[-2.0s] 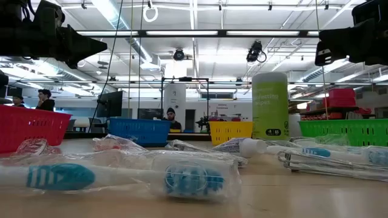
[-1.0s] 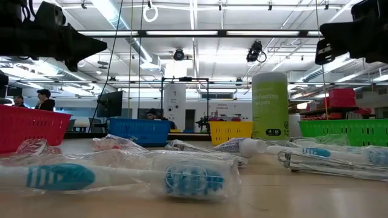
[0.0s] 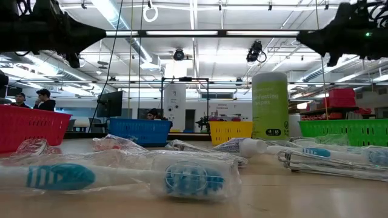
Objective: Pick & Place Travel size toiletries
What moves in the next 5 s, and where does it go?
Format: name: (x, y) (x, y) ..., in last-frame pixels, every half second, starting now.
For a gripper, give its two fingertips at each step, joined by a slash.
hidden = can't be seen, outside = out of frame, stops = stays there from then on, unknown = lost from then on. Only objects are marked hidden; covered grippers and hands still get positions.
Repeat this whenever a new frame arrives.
small white tube: hidden hidden hidden hidden hidden hidden hidden hidden (4, 36) (16, 83) hidden
robot's left gripper: (106, 32)/(105, 31) (111, 4)/outside (115, 25)/(109, 17) (57, 29)/(22, 11) outside outside outside outside outside (10, 85)/(10, 84) (4, 132)/(7, 132)
robot's right gripper: (296, 35)/(296, 36) outside (238, 7)/(233, 17) outside/(229, 8) outside outside stops

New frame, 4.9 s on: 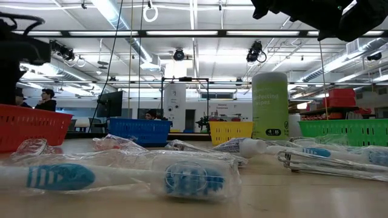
small plastic-wrapped toiletry packet: (38, 149) (38, 149) (38, 149) (38, 149) (38, 149) (38, 149) (51, 146) (64, 145) (107, 101) (137, 77) (138, 105)
robot's left gripper: (2, 125)/(5, 125) (3, 135)/(6, 135) (17, 116)/(17, 113) (86, 39)/(84, 35) (88, 59)/(71, 56) (59, 131)/(28, 130) (60, 154)/(28, 157) (60, 151)/(54, 151) (112, 96)/(109, 97) (138, 75)/(138, 76) (138, 114)/(139, 114)
robot's right gripper: outside outside (229, 5)/(228, 13) (221, 34)/(222, 43) (199, 77)/(202, 82) (196, 77)/(198, 82) (196, 77)/(198, 81) (196, 77)/(198, 80) (196, 77)/(198, 80) (196, 77)/(198, 80) (199, 83)/(200, 85)

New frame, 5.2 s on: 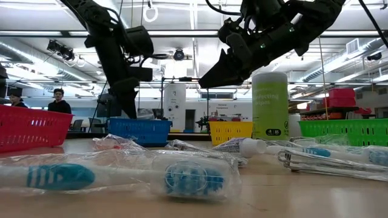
wrapped white and blue toothbrush: (330, 154) (330, 154) (330, 154) (330, 154) (330, 154) (330, 154) (330, 154) (329, 154) (323, 142) (298, 100) (256, 102)
robot's left gripper: (135, 120)/(135, 121) (137, 120)/(138, 121) (138, 119)/(139, 120) (144, 82)/(145, 81) (148, 68)/(146, 64) (153, 62)/(152, 58) stops
robot's right gripper: (199, 83)/(201, 86) (199, 83)/(201, 86) (200, 84)/(202, 89) (213, 104)/(217, 109) (210, 99)/(214, 105) (227, 91)/(230, 99) (311, 123)/(311, 131) (309, 158)/(310, 157) (310, 160)/(310, 160) (249, 80)/(250, 81) (224, 83)/(226, 84)

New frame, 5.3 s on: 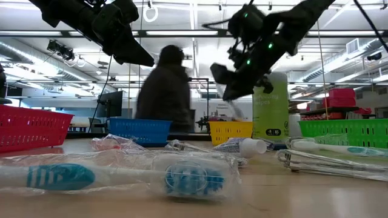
wrapped white and blue toothbrush: (231, 103) (227, 126) stops
wrapped dark blue razor: (287, 146) (287, 146) (287, 146) (287, 146) (287, 146) (287, 146) (287, 146) (286, 146) (283, 132) (307, 98) (352, 78)
robot's right gripper: (222, 101)/(224, 101) (220, 119)/(222, 119) (214, 119)/(223, 120) (202, 68)/(209, 76) (256, 82)/(251, 95) (289, 128)/(280, 126) (283, 144)/(278, 141) (288, 151)/(284, 149) (274, 140)/(273, 140) (312, 93)/(311, 93) (354, 76)/(354, 75)

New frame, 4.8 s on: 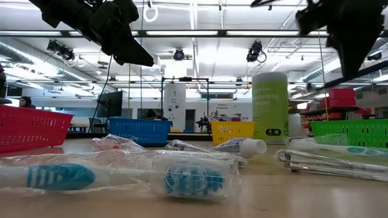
toothpaste tube with white cap: (238, 148) (238, 148) (238, 148) (238, 148) (238, 148) (238, 148) (238, 148) (238, 148) (238, 147) (235, 144) (209, 133)
robot's left gripper: (153, 64)/(152, 60) (153, 64)/(152, 60) (154, 62)/(154, 58) (155, 60)/(155, 57) (157, 58)/(156, 54) (156, 57)/(156, 52) (160, 52)/(160, 46) (159, 52)/(160, 46) (159, 52)/(159, 47) (159, 53)/(159, 47) (157, 58)/(160, 51)
robot's right gripper: (351, 79)/(350, 79) (382, 106)/(383, 104) (365, 129)/(368, 126) (362, 120)/(370, 115) (277, 86)/(282, 88) (242, 76)/(245, 88) (238, 100)/(240, 116) (236, 130)/(240, 135) (248, 152)/(248, 152) (247, 155)/(246, 155) (212, 114)/(214, 112)

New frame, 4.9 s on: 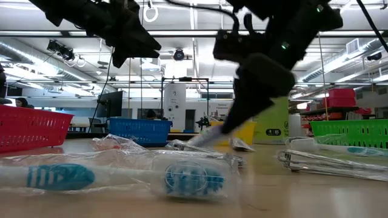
toothpaste tube with white cap: (212, 136) (198, 120) (186, 70) (180, 29) (176, 24) (168, 27) (159, 30) (118, 52) (69, 78) (19, 104) hidden
robot's left gripper: (159, 55)/(161, 48) (154, 63)/(157, 56) (147, 69)/(151, 60) (162, 37)/(163, 20) (165, 28)/(165, 16) (165, 22)/(165, 22) (150, 26)/(150, 26) (56, 52)/(56, 52) (9, 80)/(9, 80) (28, 102)/(25, 101) (57, 107)/(49, 103)
robot's right gripper: (220, 129)/(221, 127) (205, 108)/(206, 106) (195, 52)/(197, 51) (190, 19)/(192, 17) (188, 17)/(191, 15) (188, 17)/(191, 16) (189, 28)/(197, 26) (193, 43)/(202, 40) (190, 45)/(197, 44) (199, 68)/(208, 69) (207, 85)/(214, 86)

